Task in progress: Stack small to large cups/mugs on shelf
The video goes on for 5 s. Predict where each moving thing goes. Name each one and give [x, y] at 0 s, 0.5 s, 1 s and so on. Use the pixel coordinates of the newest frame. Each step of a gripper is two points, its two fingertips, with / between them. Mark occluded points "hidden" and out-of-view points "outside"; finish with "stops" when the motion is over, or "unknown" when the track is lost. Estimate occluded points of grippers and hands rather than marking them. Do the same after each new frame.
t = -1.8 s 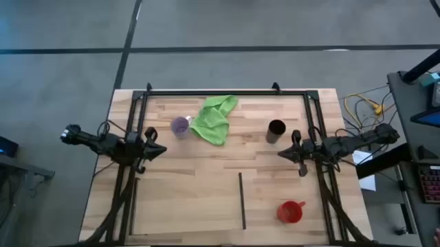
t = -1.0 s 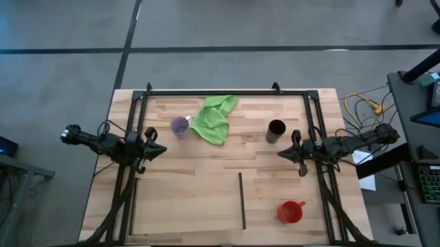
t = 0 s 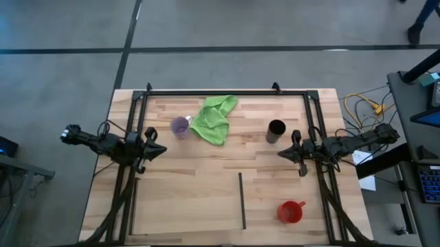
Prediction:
robot's left gripper: [166, 150]/[166, 150] [166, 150]/[166, 150] [166, 150]/[166, 150] [165, 148]/[165, 148] [164, 141]/[164, 141] [165, 133]/[165, 133] [165, 120]/[165, 120] [162, 108]/[162, 108] [163, 115]/[163, 115] stops
robot's right gripper: [277, 154]/[277, 154] [277, 154]/[277, 154] [277, 153]/[277, 153] [277, 149]/[277, 149] [279, 145]/[279, 145] [288, 135]/[288, 135] [303, 116]/[303, 116] [304, 111]/[304, 111] [300, 108]/[300, 108] [294, 117]/[295, 113] [293, 126]/[294, 121]

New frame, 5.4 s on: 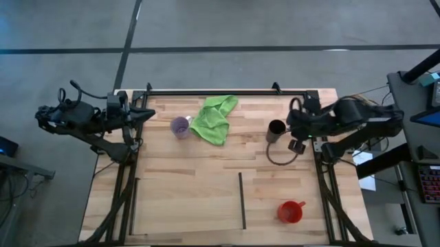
black tumbler cup: [276, 131] [276, 131] [276, 131] [276, 131] [276, 131] [276, 131] [276, 130] [276, 129] [268, 121] [247, 129] [239, 146]
robot's left gripper: [163, 115]/[163, 115] [163, 115]/[163, 115] [164, 116]/[164, 116] [164, 117]/[164, 117] [166, 118]/[166, 118] [166, 118]/[166, 118] [166, 118]/[166, 118] [166, 117]/[166, 117] [166, 118]/[166, 118] [170, 120]/[170, 120] [173, 122]/[173, 122]
robot's right gripper: [287, 129]/[288, 125] [285, 125]/[287, 122] [278, 129]/[279, 126] [273, 131]/[274, 128] [272, 133]/[273, 130] [271, 137]/[272, 134] [271, 136]/[272, 135] [274, 133]/[274, 133] [272, 126]/[272, 126] [256, 133]/[256, 133] [247, 160]/[247, 160]

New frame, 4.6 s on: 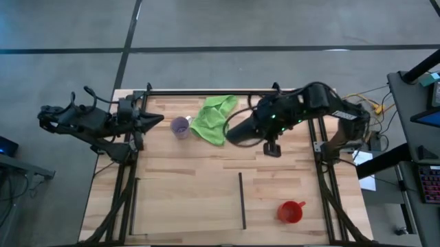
black tumbler cup: [243, 131] [238, 149] [233, 167] [228, 185] [225, 191] [225, 190] [226, 189] [226, 189] [225, 191] stops
robot's left gripper: [171, 120]/[171, 120] [174, 123]/[174, 123] [187, 131]/[187, 131] [189, 140]/[189, 140] [188, 142]/[188, 142] [191, 150]/[191, 150] [205, 187]/[205, 187] [214, 204]/[214, 204] stops
robot's right gripper: [253, 138]/[253, 138] [247, 161]/[247, 161] [249, 176]/[249, 176] [246, 183]/[246, 183] [240, 192]/[240, 192] [240, 188]/[240, 188] [241, 188]/[241, 188] [240, 189]/[240, 189] [239, 193]/[239, 192] [236, 192]/[236, 192] [235, 192]/[235, 192]

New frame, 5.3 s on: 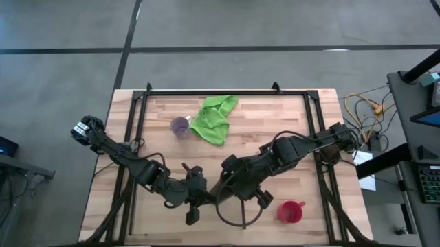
robot's left gripper: [216, 201]/[216, 201] [215, 201]/[215, 201] [215, 200]/[215, 200] [215, 200]/[215, 200] [205, 193]/[205, 193] [188, 173]/[188, 173] [178, 149]/[178, 149] [182, 131]/[182, 131] [185, 129]/[187, 132] [184, 124]/[186, 126] [186, 125]/[189, 127]
robot's right gripper: [234, 195]/[232, 192] [231, 195]/[230, 194] [230, 199]/[230, 198] [228, 200]/[228, 200] [231, 183]/[231, 183] [254, 177]/[254, 177] [256, 177]/[256, 177] [257, 180]/[257, 180] [259, 185]/[259, 185] stops

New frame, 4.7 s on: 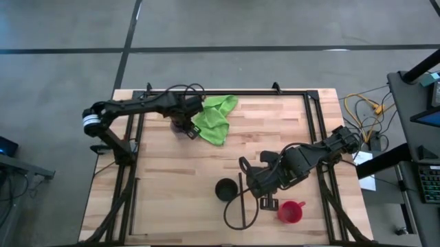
purple mug: [181, 128] [181, 128] [180, 128] [180, 128] [179, 127] [179, 126] [178, 125] [178, 140] [181, 169] [188, 187] [191, 196]
robot's left gripper: [185, 125]/[188, 127] [187, 125]/[190, 127] [186, 125]/[189, 127] [183, 127]/[186, 130] [185, 128]/[185, 129] [186, 127]/[186, 127] [184, 125]/[184, 125] [182, 141]/[182, 141] [180, 174]/[180, 175] [185, 194]/[186, 194] [188, 204]/[188, 205]

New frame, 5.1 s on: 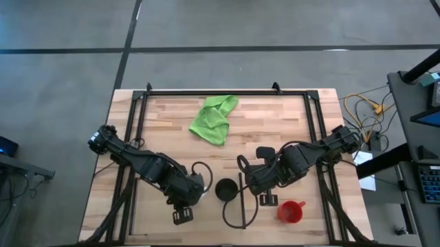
robot's left gripper: [188, 206]/[189, 206] [191, 208]/[192, 211] [195, 215]/[196, 218] [196, 213]/[197, 215] [198, 199]/[199, 202] [194, 196]/[195, 199] [193, 194]/[194, 197] stops
robot's right gripper: [257, 180]/[257, 180] [257, 180]/[257, 180] [257, 180]/[257, 180] [259, 179]/[259, 179] [271, 193]/[271, 193] [283, 198]/[283, 198] [281, 200]/[281, 199] [269, 202]/[269, 202] [273, 205]/[273, 202] [286, 214]/[285, 205] [296, 217]/[297, 209]

